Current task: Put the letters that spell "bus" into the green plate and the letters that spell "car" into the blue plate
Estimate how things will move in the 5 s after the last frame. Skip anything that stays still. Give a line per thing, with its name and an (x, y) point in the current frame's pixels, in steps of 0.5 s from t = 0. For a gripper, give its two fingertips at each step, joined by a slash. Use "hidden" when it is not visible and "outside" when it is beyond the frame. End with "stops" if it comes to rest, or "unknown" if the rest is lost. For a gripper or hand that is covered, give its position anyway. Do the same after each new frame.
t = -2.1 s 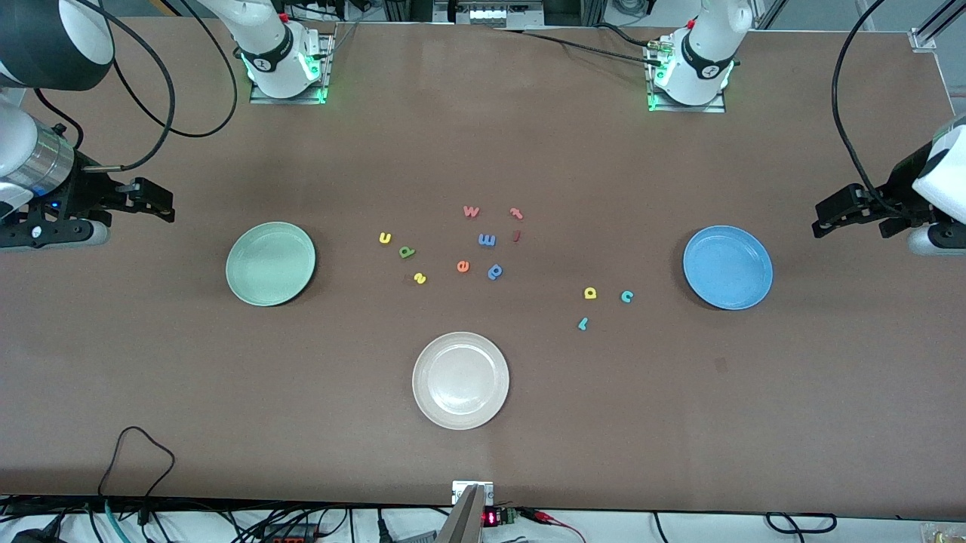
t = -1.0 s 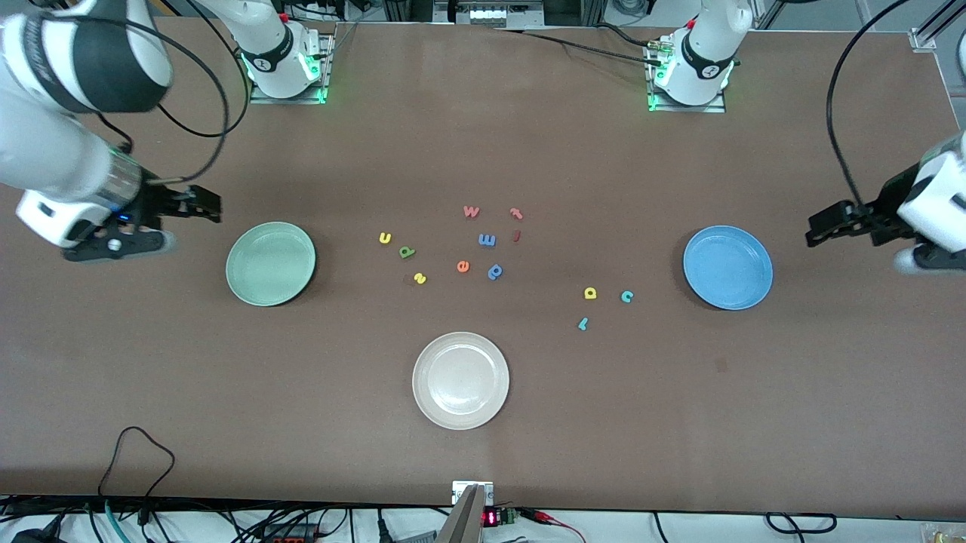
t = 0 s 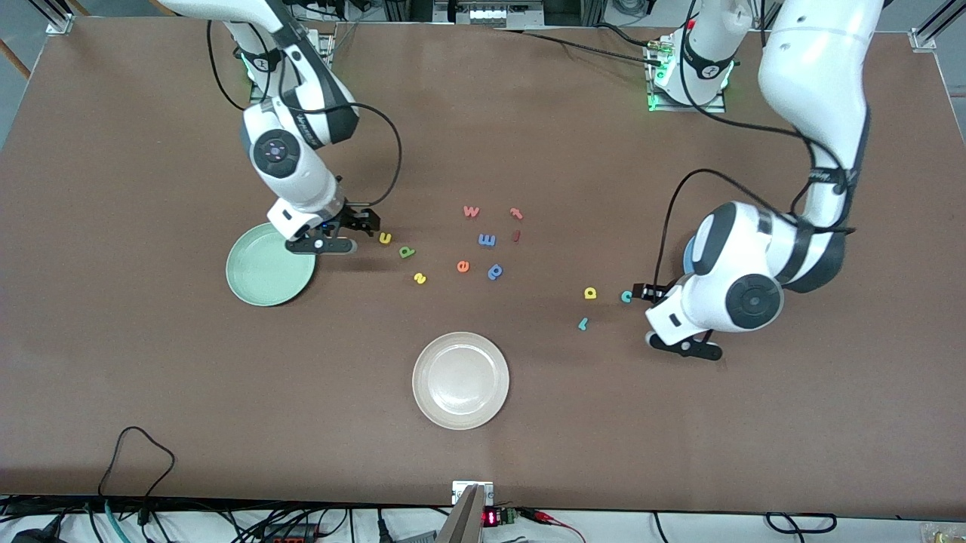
yellow letter u: (385, 237) (385, 237) (385, 237) (385, 237) (385, 237) (383, 239) (347, 251) (294, 267) (281, 270) stops
robot's left gripper: (640, 293)/(679, 300) (624, 295)/(652, 301) (616, 295)/(643, 301) (616, 295)/(639, 300) (618, 295)/(634, 299) (621, 295)/(632, 298) (686, 290)/(697, 291) (713, 274)/(723, 274) (698, 274)/(727, 276) (623, 279)/(652, 289) (588, 286)/(612, 291)
robot's right gripper: (330, 233)/(369, 233) (355, 234)/(389, 234) (369, 231)/(395, 232) (372, 234)/(396, 235) (373, 236)/(396, 237) (379, 238)/(389, 239) (354, 249)/(365, 250) (288, 263)/(299, 262) (270, 266)/(284, 265) (269, 266)/(308, 262) (344, 246)/(375, 246)

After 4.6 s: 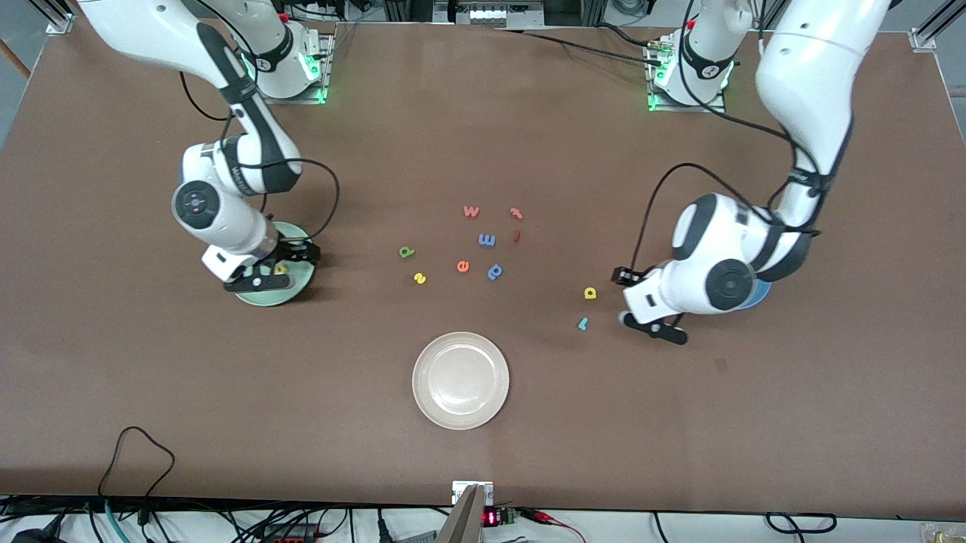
robot's left gripper: (615, 280)/(644, 289) (586, 288)/(610, 292) (576, 290)/(598, 293) (572, 287)/(589, 289) (575, 289)/(590, 291) (577, 290)/(589, 291) (596, 294)/(607, 295) (702, 282)/(713, 281) (728, 270)/(739, 269) (721, 275)/(746, 273) (681, 296)/(721, 299)
robot's right gripper: (277, 264)/(315, 261) (350, 245)/(379, 245) (381, 239)/(405, 238) (392, 245)/(416, 243) (393, 248)/(418, 246) (395, 249)/(418, 247) (397, 253)/(421, 251) (398, 254)/(417, 252) (399, 253)/(416, 252) stops

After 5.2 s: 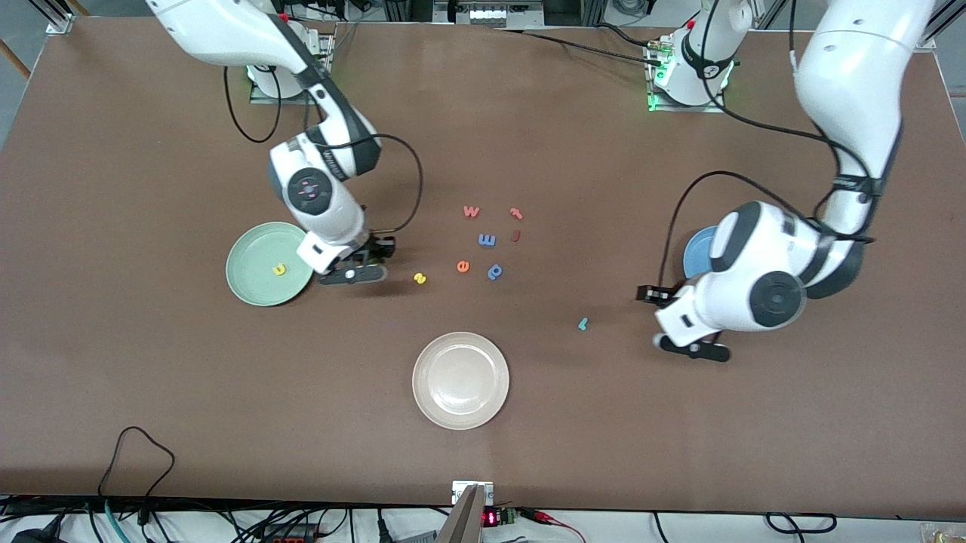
teal letter r: (583, 323) (583, 323) hidden hidden hidden hidden hidden hidden (723, 271) stops
robot's left gripper: (642, 297)/(678, 303) (585, 308)/(612, 314) (573, 316)/(596, 321) (572, 317)/(591, 322) (574, 320)/(585, 323) (586, 328)/(590, 329) (658, 314)/(663, 315) (708, 279)/(713, 280) (725, 264)/(733, 264) (719, 283)/(755, 286) (772, 313)/(821, 317)
robot's right gripper: (364, 261)/(380, 260) (284, 273)/(300, 272) (266, 268)/(286, 266) (266, 275)/(306, 271) (338, 279)/(370, 276) (386, 285)/(412, 280) (402, 282)/(427, 276) (407, 280)/(430, 274) (412, 280)/(426, 276) (414, 279)/(425, 277) (385, 293)/(396, 291)

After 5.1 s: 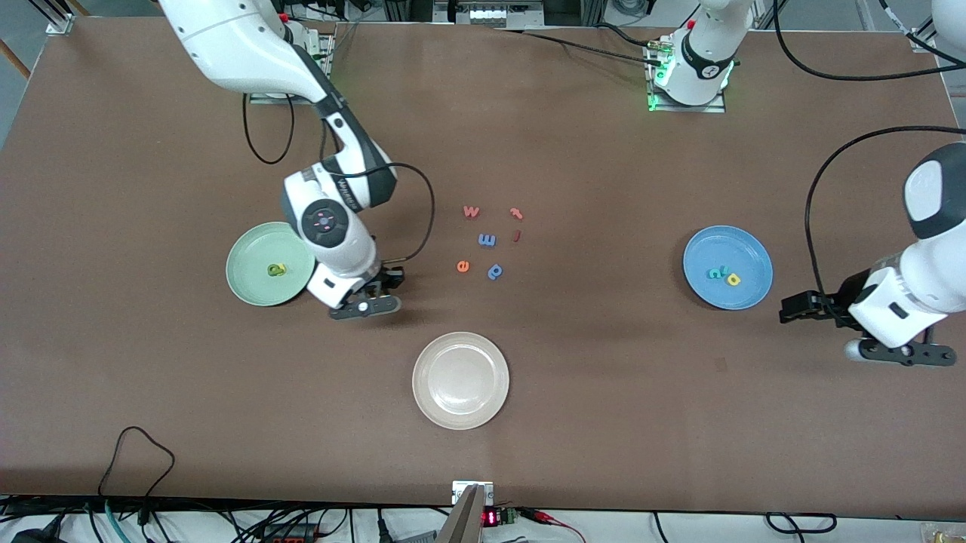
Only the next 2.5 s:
robot's left gripper: (781, 318)/(832, 321) (806, 320)/(865, 317) (833, 263)/(897, 259) (817, 219)/(878, 215) (809, 215)/(868, 212) (822, 211)/(883, 207)
robot's right gripper: (372, 293)/(383, 291) (296, 280)/(308, 278) (258, 256)/(272, 254) (223, 261)/(264, 254) (149, 247)/(204, 239) (92, 230)/(153, 225)

